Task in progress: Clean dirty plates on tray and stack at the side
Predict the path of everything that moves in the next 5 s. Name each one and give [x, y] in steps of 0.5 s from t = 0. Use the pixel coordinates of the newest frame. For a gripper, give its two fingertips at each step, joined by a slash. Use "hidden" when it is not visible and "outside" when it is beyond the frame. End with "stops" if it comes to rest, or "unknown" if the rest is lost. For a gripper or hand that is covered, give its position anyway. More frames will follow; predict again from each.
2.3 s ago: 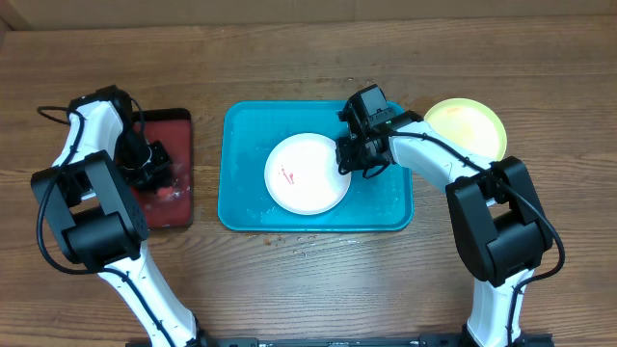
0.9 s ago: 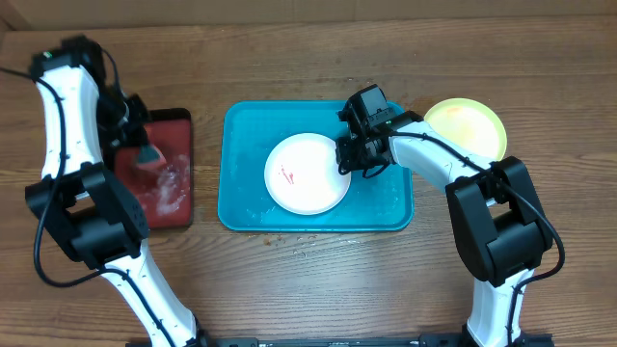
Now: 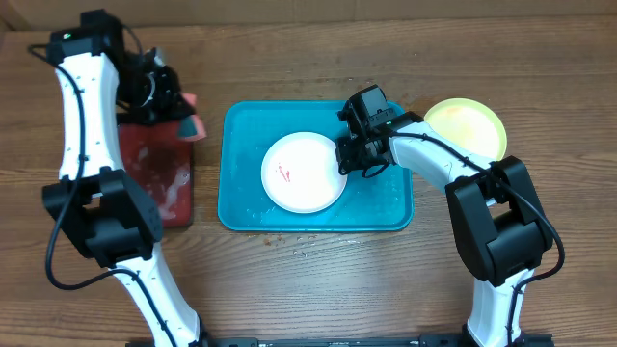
pink and green sponge: [188, 118] [281, 144] [317, 169] [311, 172] [290, 167] [293, 161] [291, 164] [275, 175] [292, 144] [308, 151] [280, 149]
robot's left gripper: [195, 112]/[196, 112] [289, 139]/[289, 139] [320, 161]/[321, 161] [301, 162]/[310, 159] [284, 158]/[284, 158] [287, 139]/[287, 139] [303, 164]/[303, 164] [266, 164]/[266, 164] [292, 130]/[292, 129] [308, 139]/[308, 139] [284, 150]/[285, 150]

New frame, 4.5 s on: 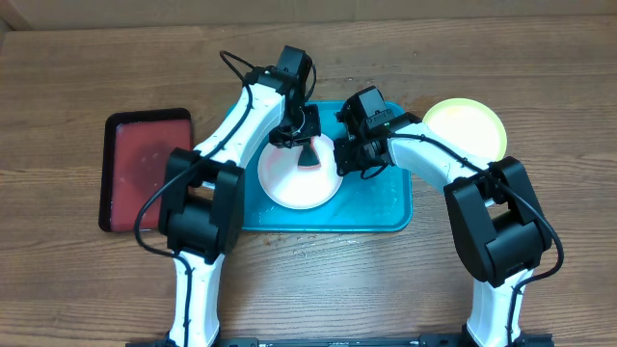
pink and green sponge: [308, 151] [280, 149] [252, 147] [207, 154] [150, 167] [161, 164] stops
white plate: [300, 170] [300, 170] [300, 171] [300, 172] [300, 172] [300, 171] [303, 167] [318, 148] [324, 124] [329, 111] [327, 120]
robot's left gripper: [308, 139]/[308, 139] [284, 150]/[285, 150] [251, 149]/[251, 149] [176, 135]/[176, 135] [142, 157]/[143, 156] [138, 161]/[157, 147] [113, 144]/[151, 115] [109, 141]/[147, 111] stops
robot's right gripper: [342, 162]/[343, 162] [343, 162]/[343, 162] [341, 162]/[342, 162] [342, 162]/[342, 162] [341, 162]/[342, 162] [342, 162]/[342, 162] [344, 166]/[344, 166] [360, 129]/[360, 129] [353, 119]/[353, 119] [342, 95]/[342, 95] [336, 106]/[336, 106]

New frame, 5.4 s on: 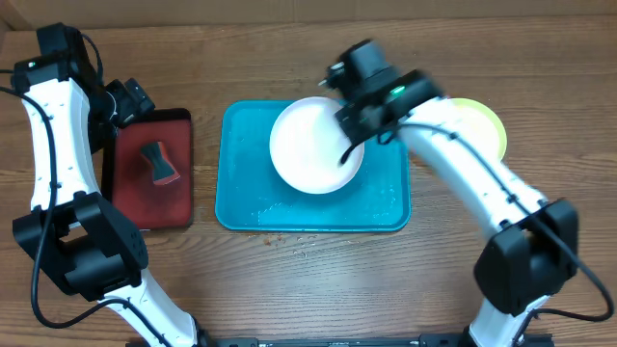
white plate: [316, 145] [389, 114] [435, 120] [471, 126] [467, 132] [464, 137] stops
robot's right gripper: [357, 122]/[357, 122] [439, 115]/[439, 115] [499, 123]/[500, 124] [503, 145]/[513, 149] [483, 136]/[520, 156] [471, 142]/[519, 151] [449, 169]/[497, 174] [436, 193]/[482, 201] [435, 193]/[480, 201] [427, 184]/[470, 182] [418, 232]/[463, 208]

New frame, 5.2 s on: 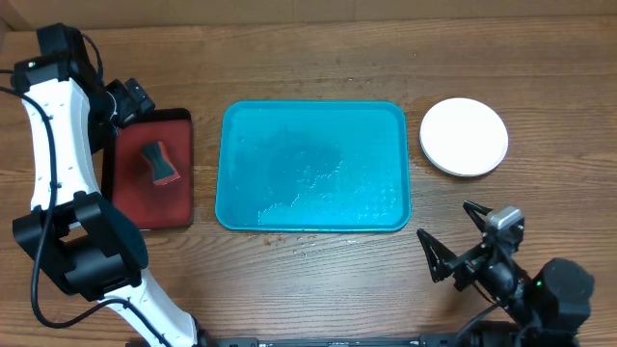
robot's left gripper: [109, 141]/[148, 110] [109, 141]/[148, 110] [109, 141]/[148, 110] [109, 141]/[148, 110] [109, 141]/[148, 110] [109, 141]/[148, 110] [109, 141]/[148, 110] [109, 140]/[148, 110] [106, 143]/[151, 114] [148, 175]/[198, 156] [155, 236]/[205, 218]
robot's right gripper: [414, 230]/[459, 202] [415, 219]/[463, 191] [432, 201]/[486, 182] [442, 199]/[495, 190] [447, 197]/[502, 191] stops

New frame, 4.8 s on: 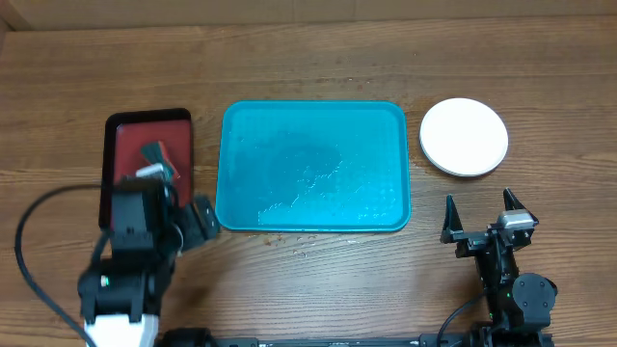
robot's left gripper: [154, 227]/[204, 209] [167, 217]/[217, 209] [180, 201]/[229, 203] [176, 200]/[227, 202] [169, 207]/[219, 205] stops

